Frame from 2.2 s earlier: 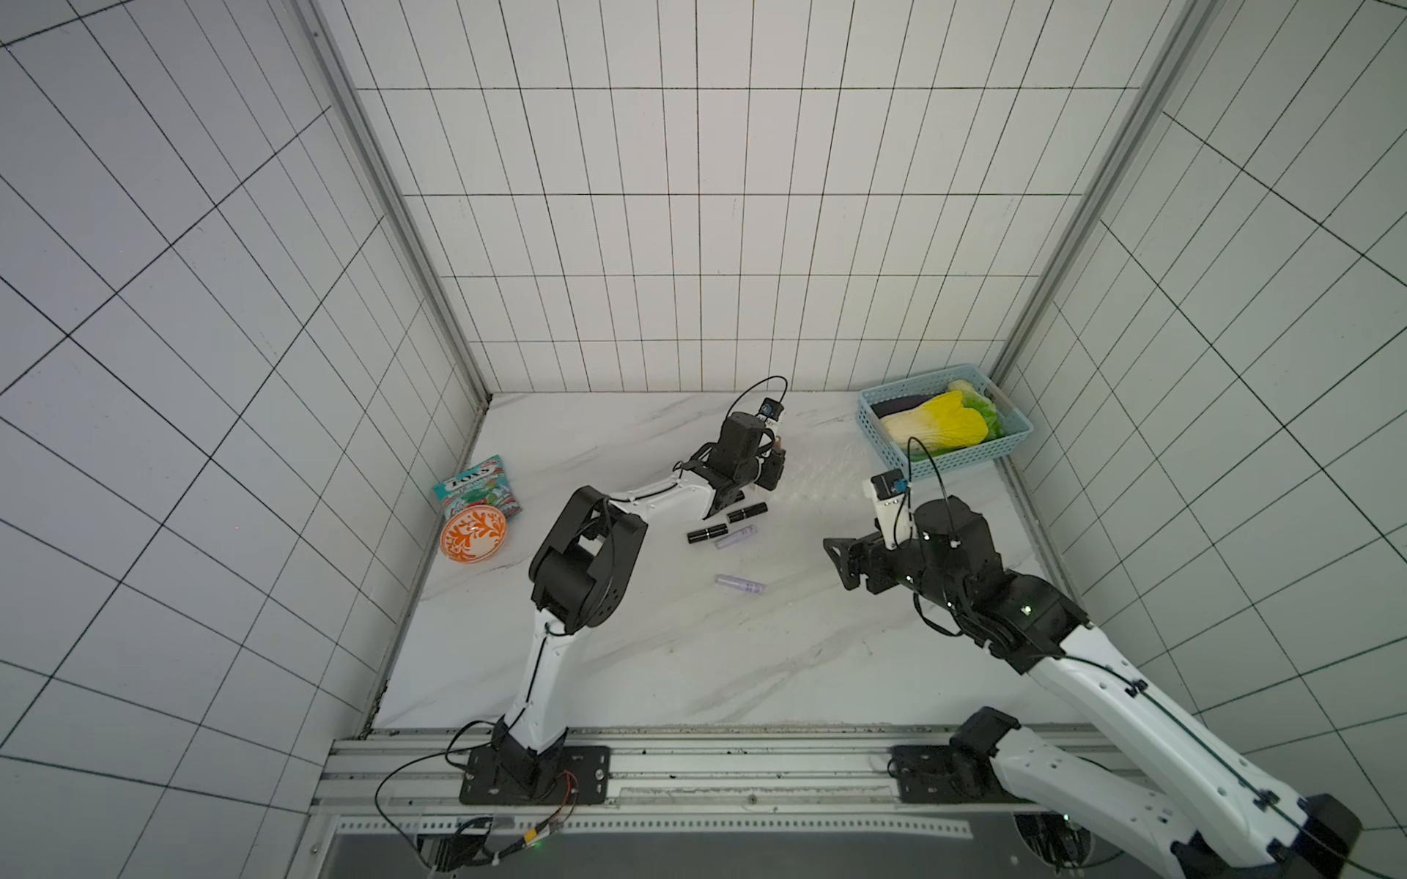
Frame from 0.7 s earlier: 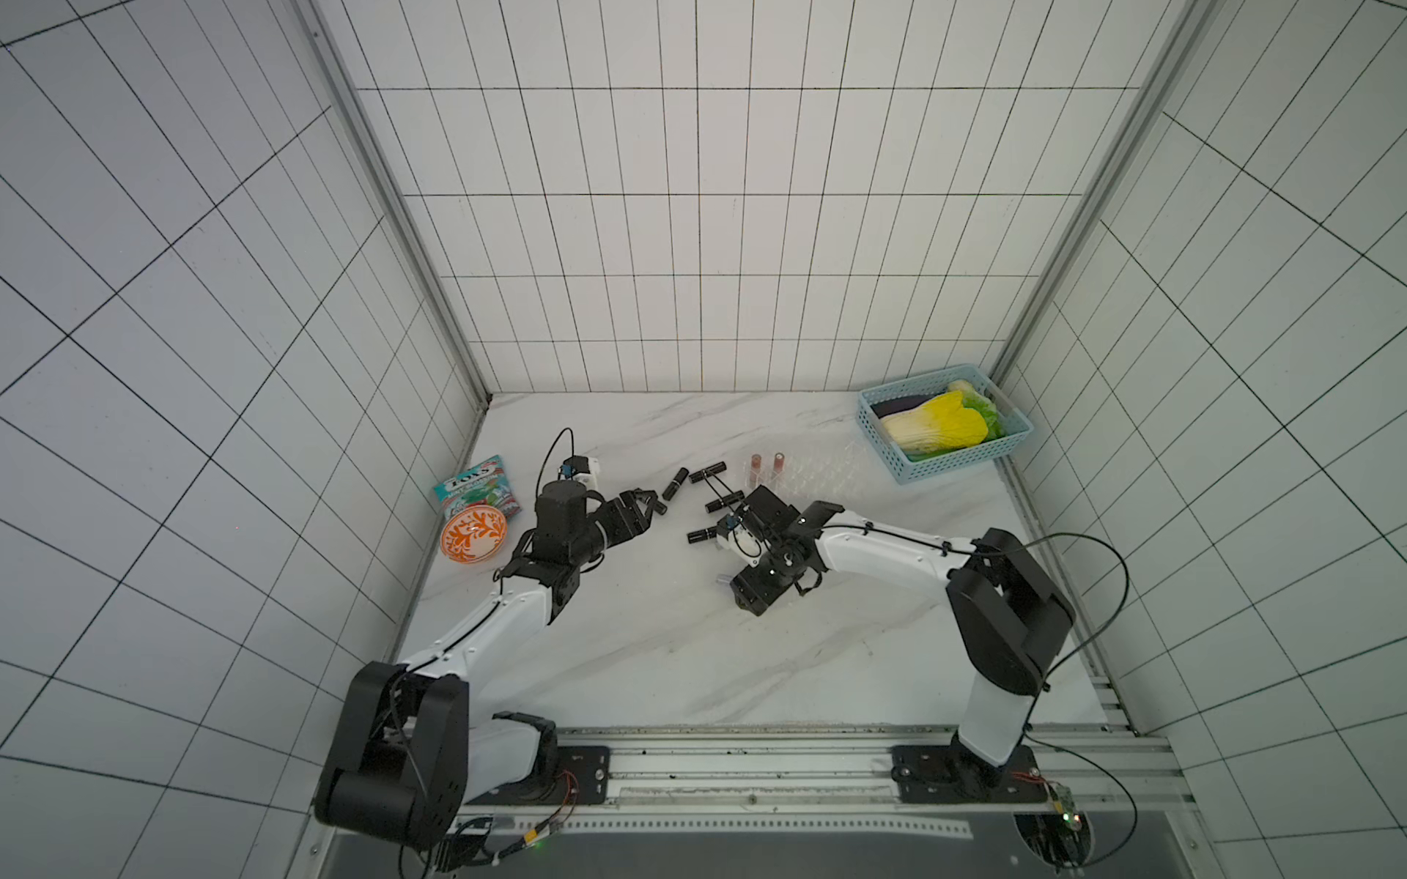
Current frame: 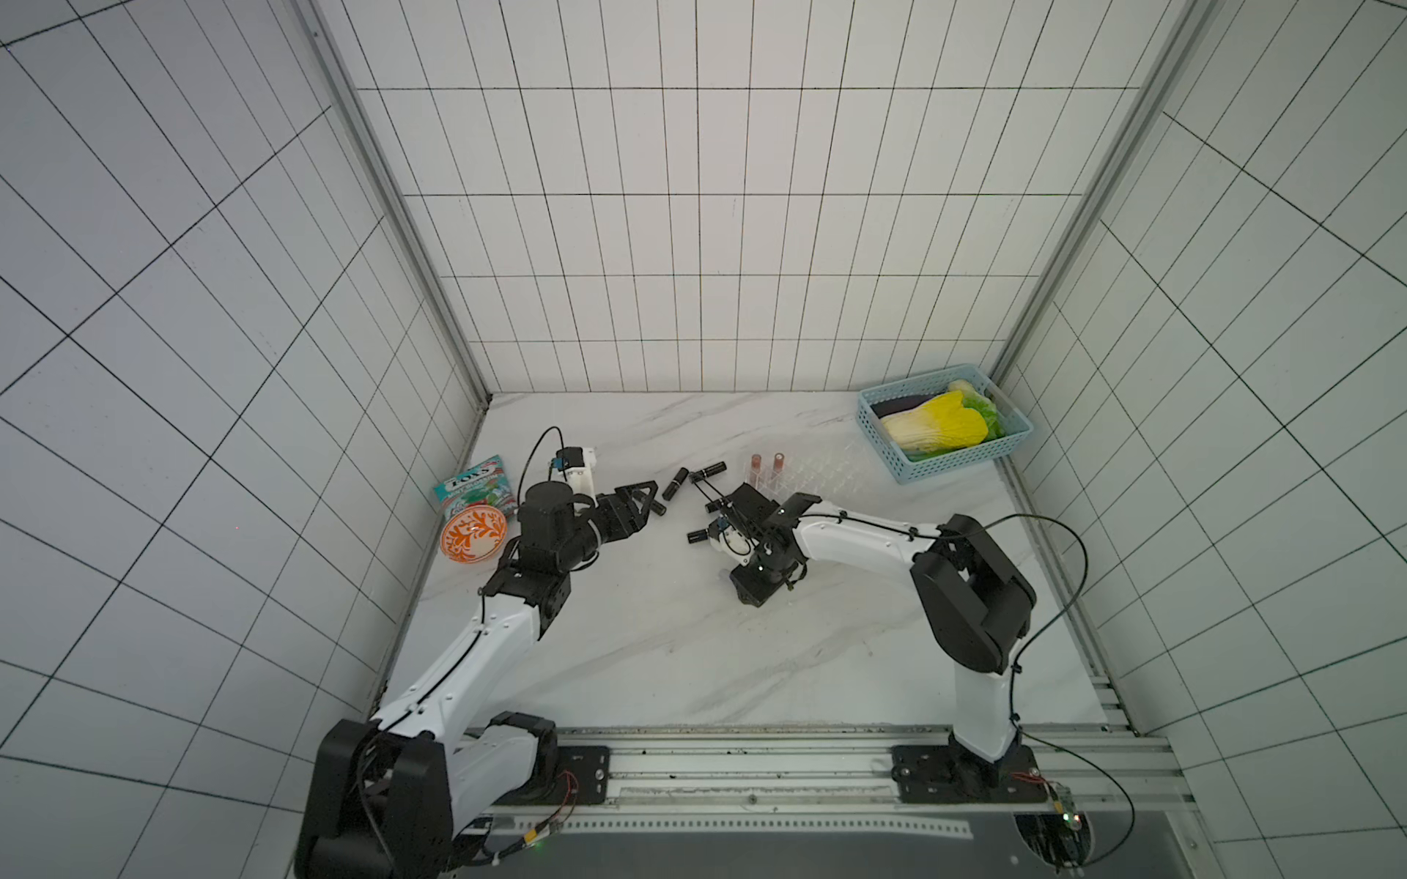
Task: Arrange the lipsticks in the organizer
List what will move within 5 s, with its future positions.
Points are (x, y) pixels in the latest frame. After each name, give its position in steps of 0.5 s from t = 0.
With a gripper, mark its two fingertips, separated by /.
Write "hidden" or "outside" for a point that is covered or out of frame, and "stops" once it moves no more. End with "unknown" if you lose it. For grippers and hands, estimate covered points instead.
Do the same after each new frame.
lilac lip gloss tube: (739, 585) hidden (763, 543) (766, 548) (767, 549) (773, 501) hidden hidden hidden hidden (794, 472)
robot's left gripper: (625, 496)/(652, 488) (632, 510)/(659, 505) (724, 536)/(747, 545) (743, 529)/(761, 537) (758, 525)/(762, 527) (766, 475)/(772, 478) (801, 450)/(807, 453) (803, 438)/(809, 441) (798, 436)/(804, 439) (789, 441)/(815, 454) (686, 430)/(724, 432)
robot's right gripper: (743, 601)/(757, 587) (755, 592)/(762, 585) (771, 554)/(778, 548) (765, 570)/(772, 564) (762, 573)/(771, 562) (807, 548)/(856, 519) (851, 537)/(903, 522) (852, 550)/(897, 537) (850, 554)/(892, 542) (846, 558)/(889, 546) (797, 544)/(840, 525)

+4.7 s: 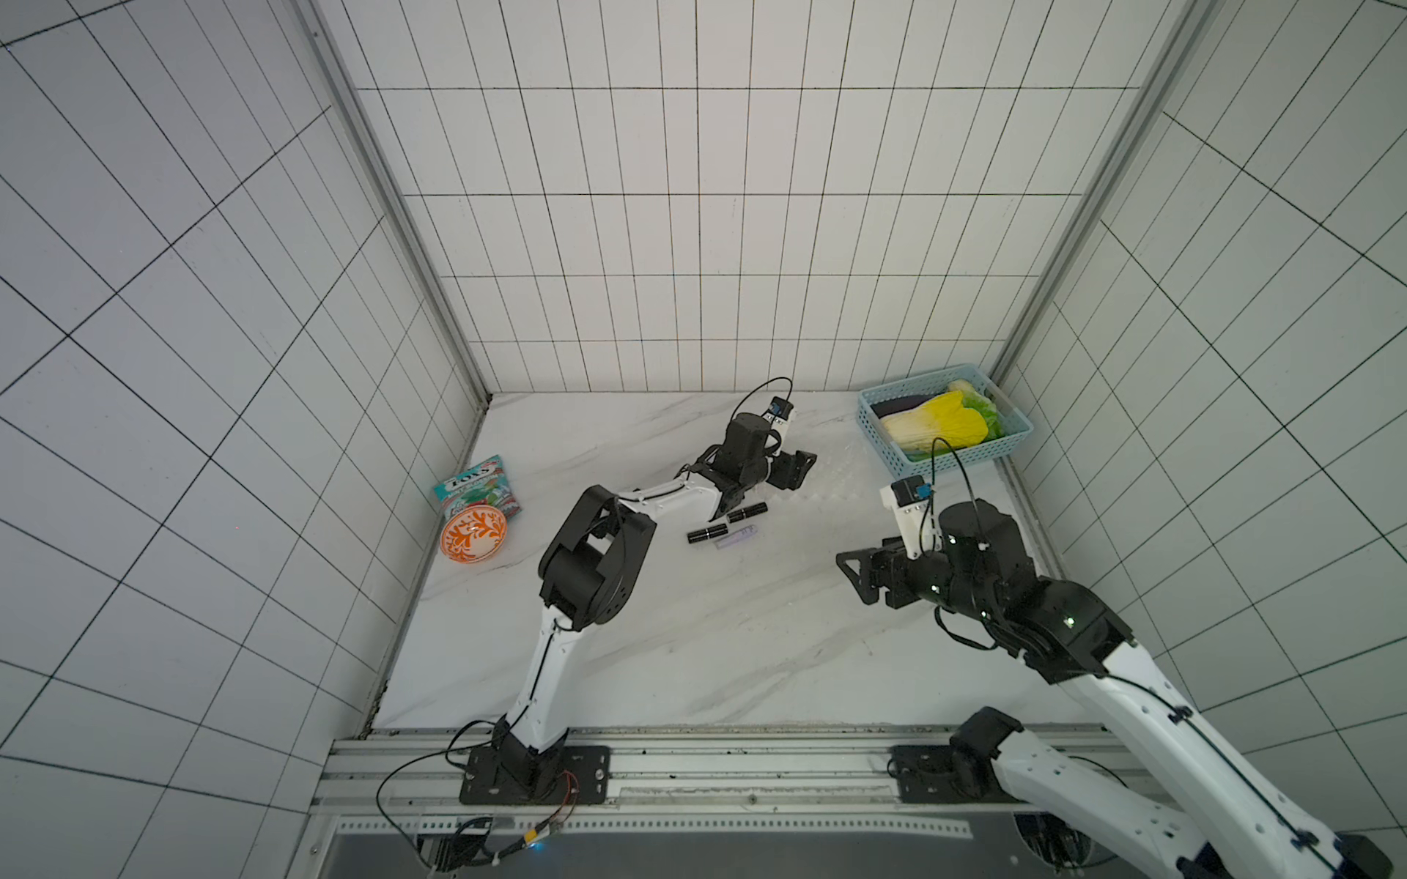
lilac lip gloss tube: (734, 536) (734, 536) (734, 536) hidden hidden hidden hidden hidden (752, 540) (754, 546) (770, 504)
robot's left gripper: (779, 442)/(813, 458) (633, 459)/(670, 453) (601, 495)/(635, 483) (604, 493)/(636, 481) (608, 488)/(638, 478) (609, 485)/(639, 476) (610, 482)/(640, 474) (639, 499)/(665, 492) (727, 526)/(744, 527) (747, 524)/(751, 525) (759, 472)/(764, 473)
robot's right gripper: (837, 559)/(882, 545) (776, 538)/(816, 516) (729, 548)/(757, 524) (713, 543)/(740, 519) (720, 553)/(745, 531) (736, 565)/(755, 547) (737, 575)/(745, 566) (764, 586)/(771, 580) (758, 565)/(764, 558) (757, 570)/(762, 563) (804, 548)/(852, 520)

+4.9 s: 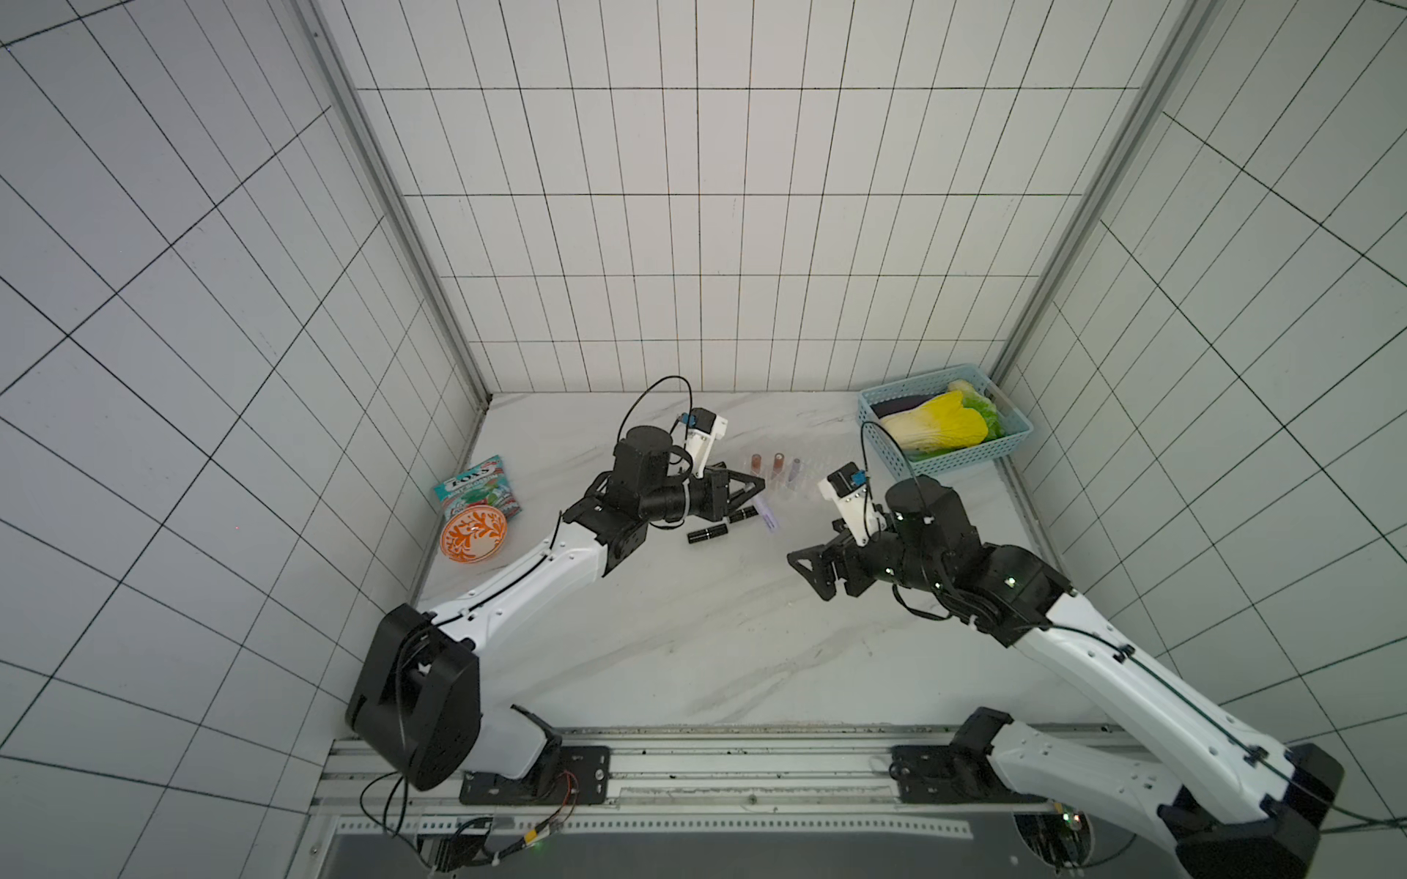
lilac lip gloss tube: (763, 510) (813, 468) hidden hidden hidden (813, 472) hidden hidden hidden (813, 472) (813, 472)
black lipstick: (708, 534) (708, 534) (708, 534) (708, 534) (708, 534) (708, 534) (708, 534) (708, 534) (708, 534) hidden (666, 583)
robot's left gripper: (755, 485)/(760, 486) (816, 443)/(821, 446) (824, 431)/(830, 434) (822, 434)/(827, 437) (819, 438)/(825, 441) (794, 417)/(840, 438) (628, 459)/(673, 451) (566, 495)/(606, 476) (573, 498)/(610, 481) stops
robot's right gripper: (789, 558)/(833, 526) (872, 521)/(934, 509) (883, 523)/(946, 514) (880, 526)/(941, 516) (878, 529)/(938, 519) (846, 541)/(903, 528) (801, 533)/(848, 513) (720, 532)/(747, 509) (693, 540)/(716, 515) (696, 552)/(716, 529) (702, 567)/(724, 545)

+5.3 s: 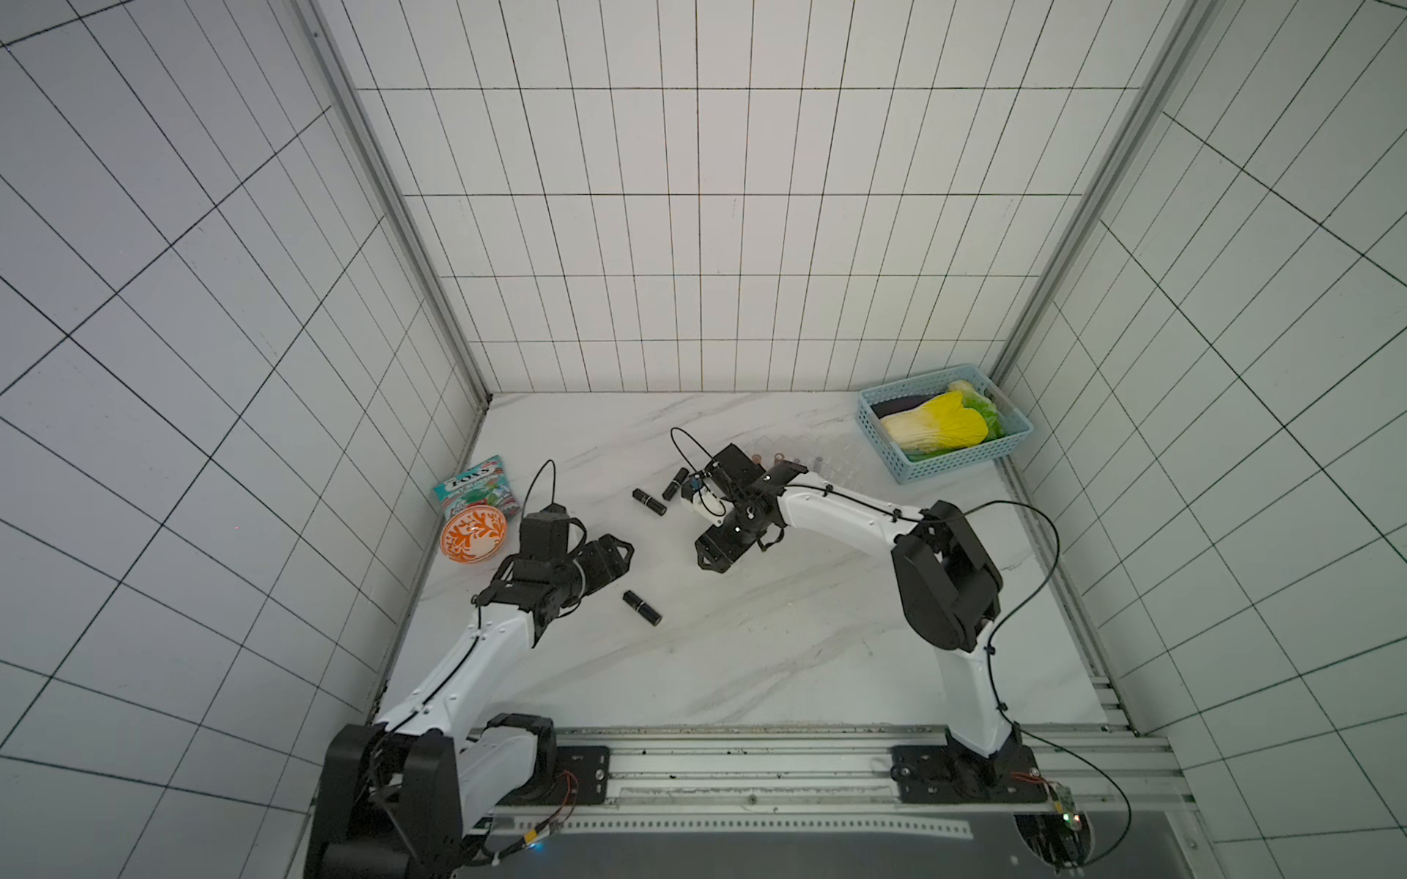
black lipstick: (642, 607) (661, 592) (697, 574) (722, 553) (725, 548) hidden (785, 497) (784, 508) (783, 528) (783, 532) (783, 518)
robot's left gripper: (594, 573)/(629, 551) (612, 653)/(646, 627) (609, 593)/(644, 571) (605, 565)/(643, 547) (603, 555)/(640, 538) (610, 552)/(646, 537) (641, 533)/(668, 523) (707, 499)/(726, 494) (765, 500)/(778, 506) (771, 521)/(781, 525) (777, 517)/(783, 520)
robot's right gripper: (702, 564)/(726, 542) (712, 555)/(738, 530) (713, 563)/(738, 539) (701, 543)/(726, 525) (713, 550)/(737, 533) (718, 559)/(736, 545) (753, 580)/(761, 575) (778, 541)/(786, 535) (779, 551)/(785, 544) (780, 555)/(785, 548) (784, 550)/(816, 523)

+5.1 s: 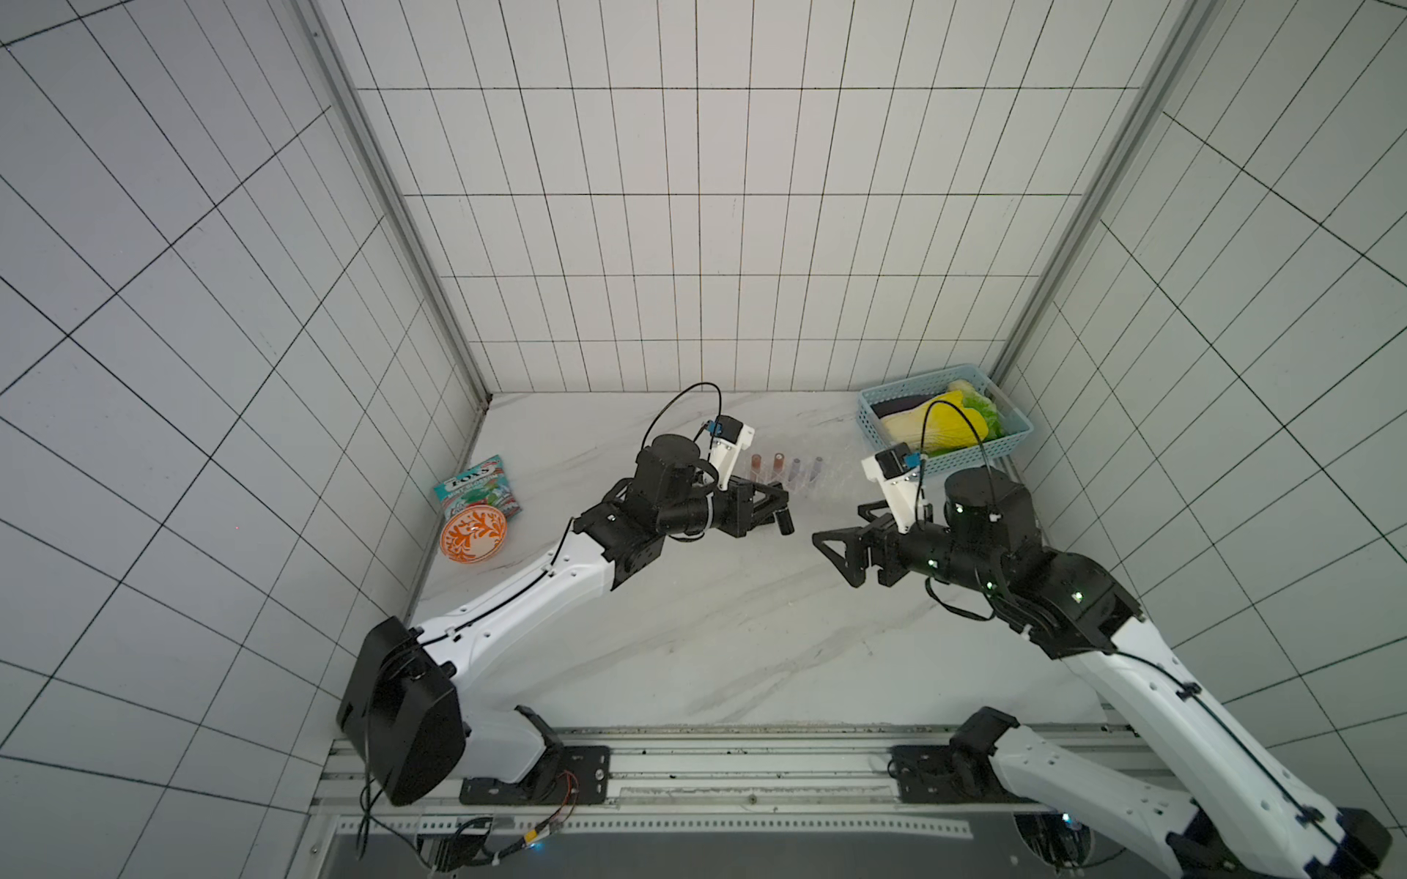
black lipstick: (783, 514) hidden hidden hidden hidden hidden hidden (765, 479) hidden hidden hidden
robot's left gripper: (776, 495)/(782, 497) (799, 445)/(806, 448) (802, 429)/(809, 433) (769, 447)/(777, 450) (765, 454)/(773, 456) (766, 454)/(773, 456) (741, 456)/(779, 465) (592, 472)/(627, 457) (609, 487)/(637, 474) (619, 488)/(636, 480) (646, 489)/(657, 485)
robot's right gripper: (814, 537)/(858, 511) (896, 507)/(960, 510) (897, 517)/(957, 526) (890, 514)/(946, 523) (886, 516)/(941, 523) (883, 517)/(937, 524) (871, 522)/(920, 528) (767, 519)/(805, 505) (700, 520)/(731, 502) stops

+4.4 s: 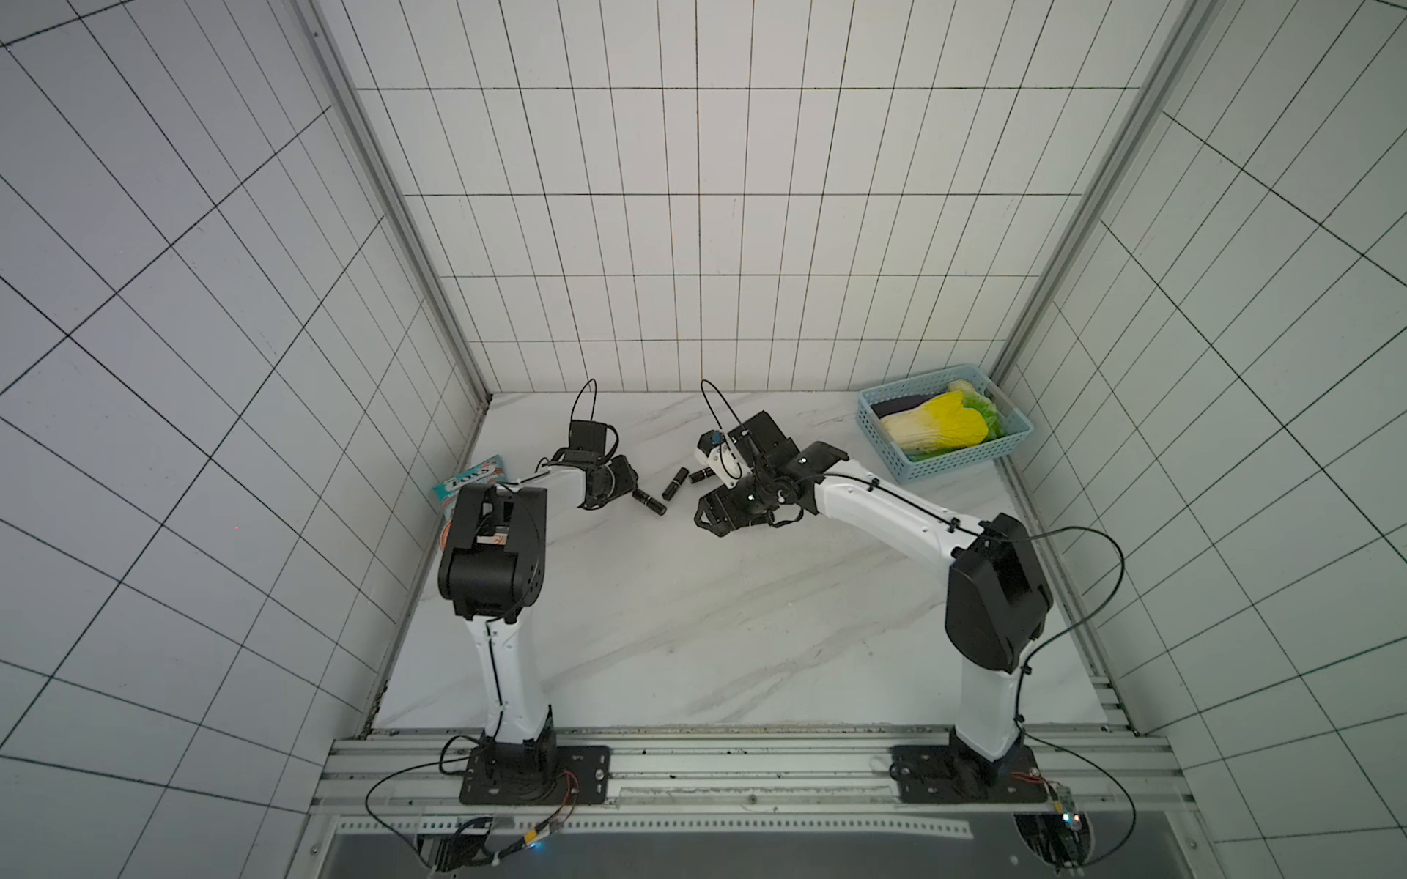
black lipstick: (648, 501) (654, 508) (661, 515) (675, 525) (673, 530) (665, 539) (666, 544) (699, 535) (723, 536) (741, 537) (751, 524)
robot's left gripper: (618, 488)/(635, 479) (641, 488)/(654, 483) (644, 503)/(654, 499) (661, 506)/(671, 504) (591, 502)/(621, 485) (544, 519)/(568, 495) (546, 505)/(569, 482) (635, 504)/(658, 498) (722, 520)/(736, 524) (737, 518)/(755, 524) (752, 519)/(758, 521)
robot's right gripper: (697, 521)/(726, 503) (699, 520)/(728, 502) (703, 520)/(730, 502) (695, 525)/(721, 503) (681, 531)/(702, 511) (670, 555)/(687, 536) (663, 554)/(669, 546) (700, 553)/(708, 546) (723, 555)/(729, 548) (747, 541)/(754, 533) (750, 542)/(761, 531)

